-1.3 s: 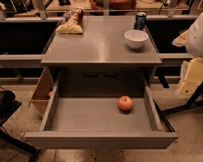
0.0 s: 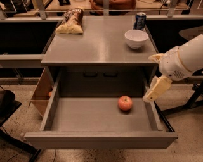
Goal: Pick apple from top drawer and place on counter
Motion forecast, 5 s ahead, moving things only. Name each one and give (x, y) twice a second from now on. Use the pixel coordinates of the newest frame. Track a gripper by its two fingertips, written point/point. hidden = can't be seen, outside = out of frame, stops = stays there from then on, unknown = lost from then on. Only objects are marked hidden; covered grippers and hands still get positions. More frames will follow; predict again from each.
red apple: (125, 103) (125, 103) (125, 103) (125, 103) (125, 103) (125, 103) (125, 103) (125, 103) (125, 103) (123, 98) (118, 84)
robot gripper: (144, 99)/(149, 58) (137, 101)/(145, 64) (134, 101)/(142, 66) (131, 103)/(138, 70) (126, 108)/(133, 76) (126, 112)/(130, 81) (125, 115)/(127, 85) (121, 113)/(122, 90) (119, 109)/(120, 95) (118, 104)/(118, 90) (113, 91)/(113, 76)

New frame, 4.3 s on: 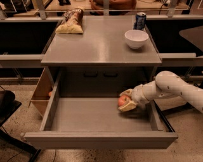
red apple: (125, 102) (120, 88) (111, 66) (98, 49) (94, 39) (92, 37) (87, 44) (88, 44) (88, 45) (88, 45) (87, 46)
robot gripper: (119, 109)/(120, 95) (115, 95)/(115, 81) (107, 74)/(106, 59) (93, 57)/(92, 42) (88, 46)/(88, 33) (86, 43)/(86, 32) (81, 49)/(82, 39) (81, 49)/(83, 39) (82, 49)/(83, 39) (81, 52)/(84, 34) (81, 47)/(84, 24)

